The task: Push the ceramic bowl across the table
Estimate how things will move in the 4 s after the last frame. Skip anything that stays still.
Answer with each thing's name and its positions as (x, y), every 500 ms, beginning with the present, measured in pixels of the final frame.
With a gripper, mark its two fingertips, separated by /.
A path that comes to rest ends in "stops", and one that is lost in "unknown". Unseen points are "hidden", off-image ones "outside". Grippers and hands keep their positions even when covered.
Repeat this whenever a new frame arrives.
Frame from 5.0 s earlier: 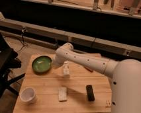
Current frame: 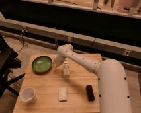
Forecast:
green ceramic bowl: (42, 64) (42, 64) (42, 64) (42, 64) (42, 64) (40, 64) (38, 63) (35, 63) (33, 62)
robot's right gripper: (55, 68)/(54, 67) (55, 68)/(54, 67) (55, 68)/(54, 67) (54, 69)/(53, 68) (53, 69)/(53, 69) (52, 69)/(51, 68) (50, 68)/(49, 68) (46, 68)/(46, 68) (46, 68)/(45, 68)

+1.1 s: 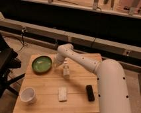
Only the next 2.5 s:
green ceramic bowl: (42, 64) (42, 64) (42, 64) (40, 64) (38, 63) (35, 63)
robot's right gripper: (55, 68)/(54, 67) (54, 69)/(54, 68) (53, 69)/(53, 68) (52, 68)/(51, 68) (49, 68)/(49, 68) (46, 68)/(45, 68)

